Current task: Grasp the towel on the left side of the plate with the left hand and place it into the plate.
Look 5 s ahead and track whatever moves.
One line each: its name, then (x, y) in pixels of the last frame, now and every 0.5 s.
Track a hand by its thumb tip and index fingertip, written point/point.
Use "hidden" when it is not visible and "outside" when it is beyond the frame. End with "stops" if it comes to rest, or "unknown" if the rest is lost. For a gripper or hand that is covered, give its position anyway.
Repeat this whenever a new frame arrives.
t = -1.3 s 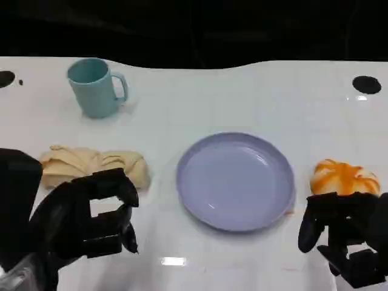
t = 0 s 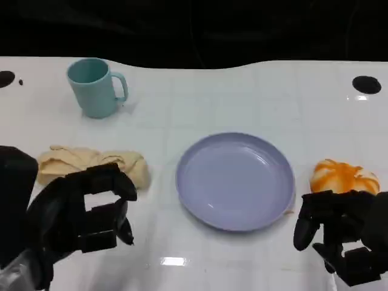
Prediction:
rolled beige towel: (94, 169) (94, 169) (94, 169) (94, 169) (93, 169) (92, 169) (132, 160) (181, 150) (220, 177) (224, 193) (225, 188)
left robot hand: (134, 199)/(132, 244) (116, 191)/(128, 189) (98, 183)/(124, 135) (91, 185)/(115, 141) (89, 186)/(110, 151) (89, 186)/(108, 154) (127, 179)/(147, 144) (175, 170)/(196, 130) (215, 195)/(236, 159) (211, 199)/(247, 154) (197, 187)/(215, 178)

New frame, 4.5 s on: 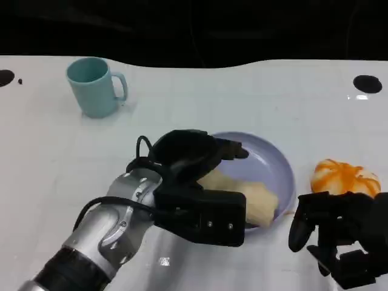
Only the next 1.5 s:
rolled beige towel: (224, 193) (225, 188) (227, 182) (228, 178)
left robot hand: (211, 199)/(247, 154) (197, 187)/(215, 178) (183, 175)/(183, 202) (175, 168)/(163, 217)

